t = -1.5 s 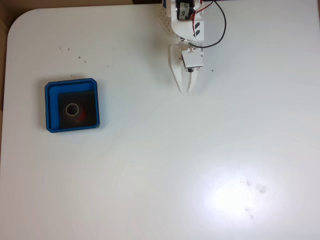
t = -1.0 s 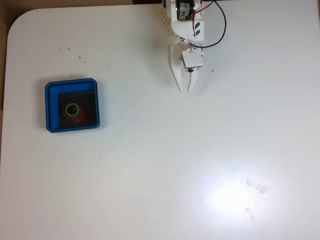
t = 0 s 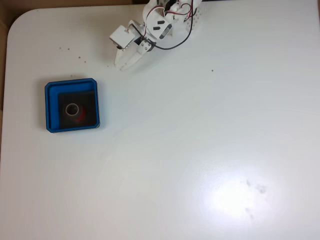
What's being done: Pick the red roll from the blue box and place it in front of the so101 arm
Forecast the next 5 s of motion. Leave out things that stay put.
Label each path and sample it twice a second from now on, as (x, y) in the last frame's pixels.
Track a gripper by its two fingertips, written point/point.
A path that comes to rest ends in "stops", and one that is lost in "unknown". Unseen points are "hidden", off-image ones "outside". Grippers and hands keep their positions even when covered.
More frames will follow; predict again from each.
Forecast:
gripper: (114, 67)/(114, 67) (103, 67)/(103, 67) (68, 91)/(68, 91) (61, 104)/(64, 104) (60, 103)/(80, 104) (53, 101)/(73, 104) (56, 101)/(76, 103) (60, 101)/(79, 103) (61, 101)/(80, 103) (63, 102)/(81, 103) (63, 102)/(71, 102)

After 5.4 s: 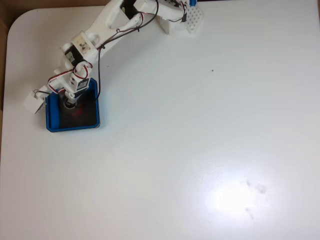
red tape roll: (72, 105) (58, 101) (73, 108) (152, 99) (183, 93) (183, 92) (182, 93) stops
gripper: (63, 101)/(63, 101) (50, 98)/(50, 98) (56, 105)/(56, 105) (167, 111)/(167, 111) (175, 101)/(175, 101) (175, 99)/(175, 99) (175, 100)/(178, 96) (175, 102)/(179, 98) (177, 91)/(180, 89) (187, 90)/(190, 89) (192, 95)/(195, 94)

